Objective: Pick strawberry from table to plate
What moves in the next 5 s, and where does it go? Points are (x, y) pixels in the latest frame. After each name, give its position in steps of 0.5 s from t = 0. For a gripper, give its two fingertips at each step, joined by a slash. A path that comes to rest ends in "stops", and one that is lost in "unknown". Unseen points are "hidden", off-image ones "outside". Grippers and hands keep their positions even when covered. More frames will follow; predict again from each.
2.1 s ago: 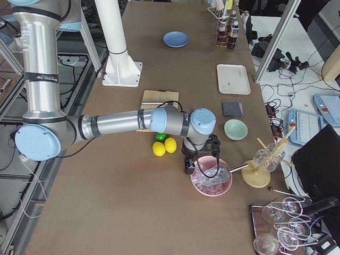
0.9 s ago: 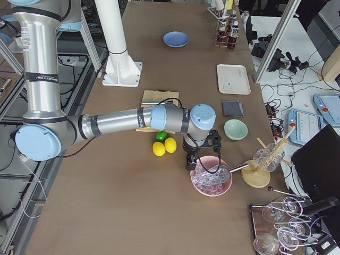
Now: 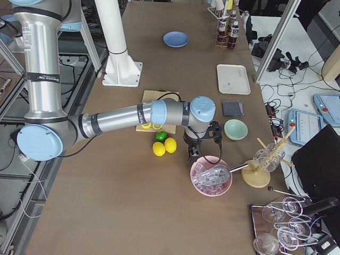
blue plate: (176, 39) (176, 39) (176, 39) (176, 39) (176, 39) (179, 44) (185, 51) (186, 59) (183, 66) (182, 69) (181, 70)
robot's left gripper: outside/(184, 0) outside/(185, 1) (186, 14)/(184, 17) (183, 27)/(181, 30) (180, 32)/(178, 35) (179, 35)/(178, 35) (183, 41)/(183, 41) (183, 53)/(183, 53) (179, 60)/(179, 60) stops
robot's right gripper: (187, 141)/(190, 159) (189, 132)/(193, 148) (190, 126)/(195, 141) (191, 125)/(196, 140) (191, 126)/(195, 142) (191, 125)/(196, 141) (196, 115)/(199, 130) (198, 104)/(200, 117) (198, 104)/(199, 114) (194, 107)/(195, 116) (193, 110)/(194, 116)

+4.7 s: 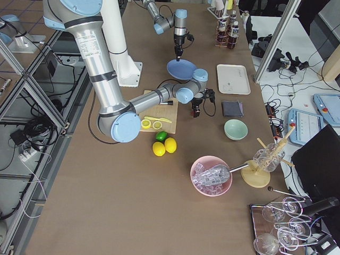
red strawberry: (194, 113) (195, 112) (198, 105) (201, 94) (193, 87) (185, 80) (179, 76) stops
robot's left gripper: (178, 61)/(178, 61) (178, 62)/(178, 62) (176, 64)/(177, 64) (176, 65)/(176, 66) (180, 59)/(183, 62) (187, 50)/(190, 53) (189, 48)/(191, 51) (189, 47)/(191, 50) (190, 45)/(191, 48) (191, 32)/(190, 36) (192, 16)/(190, 20)
robot's right gripper: (193, 109)/(195, 117) (193, 111)/(194, 115) (198, 104)/(199, 108) (201, 89)/(201, 93) (192, 77)/(192, 80) (182, 73)/(182, 76) (178, 74)/(178, 77) (178, 73)/(178, 78) (184, 69)/(184, 79) (197, 82)/(199, 93) (201, 112)/(205, 125)

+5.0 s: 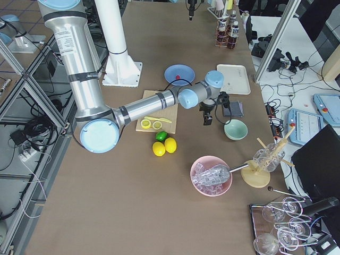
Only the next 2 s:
robot's left gripper: (192, 16)/(190, 20) (189, 8)/(187, 11) (188, 3)/(187, 7) stops
robot's right gripper: (201, 112)/(205, 125) (195, 140)/(201, 155) (191, 150)/(196, 167) (189, 153)/(194, 171) (189, 155)/(193, 172)

